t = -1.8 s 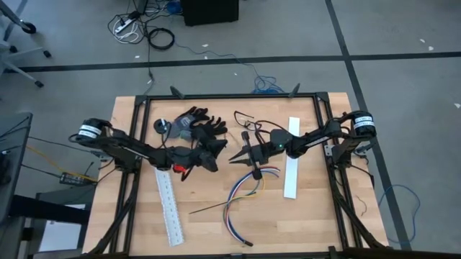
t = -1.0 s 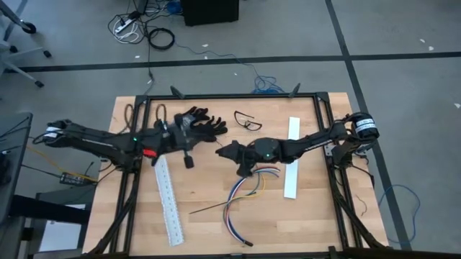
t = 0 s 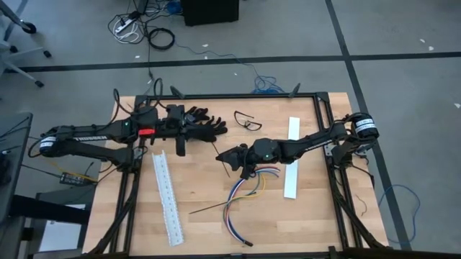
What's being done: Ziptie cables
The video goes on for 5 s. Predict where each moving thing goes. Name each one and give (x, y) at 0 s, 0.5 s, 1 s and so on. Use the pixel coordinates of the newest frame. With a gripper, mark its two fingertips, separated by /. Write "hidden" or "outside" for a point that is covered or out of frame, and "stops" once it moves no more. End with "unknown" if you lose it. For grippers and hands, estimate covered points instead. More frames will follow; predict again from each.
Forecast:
black zip tie: (220, 158) (221, 160) (221, 161) (220, 160) (220, 159) (218, 154) (221, 151) (223, 150) stops
robot's left gripper: (207, 128)/(207, 128) (207, 127)/(207, 127) (207, 123)/(207, 123) (205, 118)/(205, 118) (208, 120)/(208, 120) (218, 132)/(218, 132) (223, 139)/(223, 139) stops
robot's right gripper: (218, 156)/(216, 158) (217, 158)/(215, 159) (217, 160)/(216, 160) (217, 161)/(216, 160) (217, 160)/(217, 160) (217, 166)/(217, 166) (221, 165)/(221, 165) (221, 160)/(221, 160) (221, 156)/(221, 156) stops

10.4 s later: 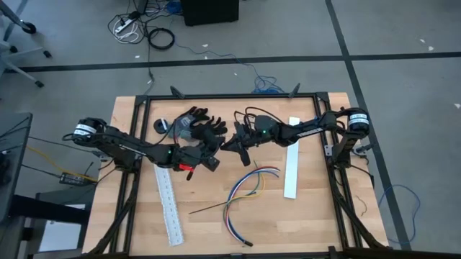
robot's left gripper: (225, 138)/(225, 138) (223, 137)/(223, 137) (222, 136)/(222, 136) (224, 139)/(224, 139) (224, 139)/(224, 139) (225, 139)/(225, 139) (226, 142)/(226, 142) (225, 147)/(225, 147) (220, 148)/(220, 148) (223, 148)/(223, 148) (224, 147)/(224, 147)
robot's right gripper: (220, 148)/(220, 148) (221, 149)/(221, 149) (221, 150)/(221, 150) (222, 150)/(222, 150) (223, 149)/(223, 149) (222, 149)/(222, 149) (222, 151)/(222, 151) (224, 155)/(223, 153) (227, 155)/(224, 146) (227, 152)/(222, 144) (226, 150)/(222, 143)

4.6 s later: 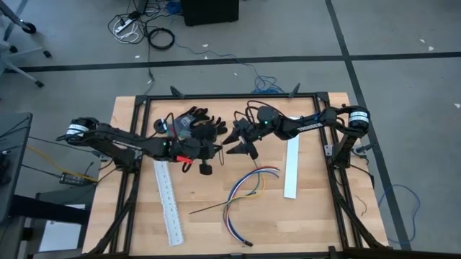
black zip tie: (221, 155) (223, 155) (224, 154) (224, 153) (224, 152) (223, 151) (223, 151) (222, 150) (221, 149) (221, 148) (214, 145)
robot's left gripper: (222, 147)/(222, 147) (225, 147)/(225, 147) (225, 146)/(225, 146) (225, 145)/(225, 145) (225, 144)/(225, 144) (225, 144)/(225, 144) (225, 144)/(225, 144) (224, 145)/(224, 145) (224, 148)/(224, 148) (224, 146)/(224, 146) (214, 140)/(214, 140)
robot's right gripper: (226, 151)/(222, 144) (226, 150)/(222, 143) (225, 148)/(222, 143) (224, 146)/(222, 141) (223, 146)/(222, 141) (222, 145)/(221, 142) (221, 141)/(221, 141) (222, 135)/(222, 135) (222, 134)/(222, 134) (224, 141)/(223, 136) (235, 144)/(232, 133)

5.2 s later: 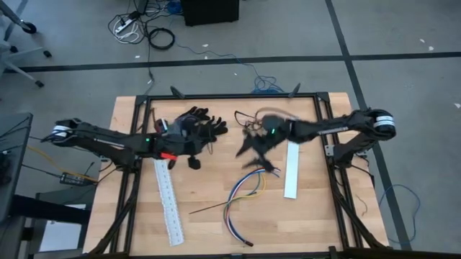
multicolored cable bundle: (243, 199) (243, 199) (243, 199) (241, 201) (245, 179) (250, 161) (252, 157) (254, 153) (254, 152) (252, 155) (251, 157)
black zip tie: (223, 203) (223, 203) (223, 203) (223, 199) (224, 182) (224, 171) stops
robot's left gripper: (210, 139)/(210, 139) (210, 139)/(210, 139) (210, 139)/(210, 139) (211, 142)/(211, 142) (211, 140)/(211, 140) (213, 143)/(213, 143) (216, 146)/(216, 146) (219, 148)/(219, 148) (218, 147)/(218, 147) (215, 143)/(215, 143) (216, 144)/(216, 144)
robot's right gripper: (241, 168)/(235, 158) (236, 207)/(228, 198) (230, 218)/(221, 211) (229, 218)/(226, 216) (228, 185)/(228, 185) (248, 148)/(248, 148) (244, 139)/(244, 139) (242, 136)/(242, 136) (240, 136)/(240, 136) (236, 142)/(236, 142) (228, 156)/(228, 156)

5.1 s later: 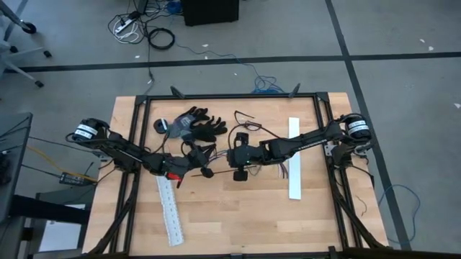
robot's left gripper: (216, 145)/(216, 145) (215, 147)/(215, 147) (214, 148)/(214, 148) (216, 146)/(216, 146) (216, 146)/(216, 146) (215, 146)/(215, 146) (216, 146)/(216, 146) (208, 142)/(210, 147) (211, 161)/(213, 168) (213, 154)/(215, 161) (213, 149)/(216, 155)
robot's right gripper: (227, 156)/(227, 154) (220, 161)/(220, 148) (215, 153)/(214, 141) (214, 152)/(213, 142) (212, 150)/(211, 142) (212, 148)/(211, 143) (212, 145)/(212, 145) (214, 144)/(214, 144) (214, 137)/(214, 137) stops

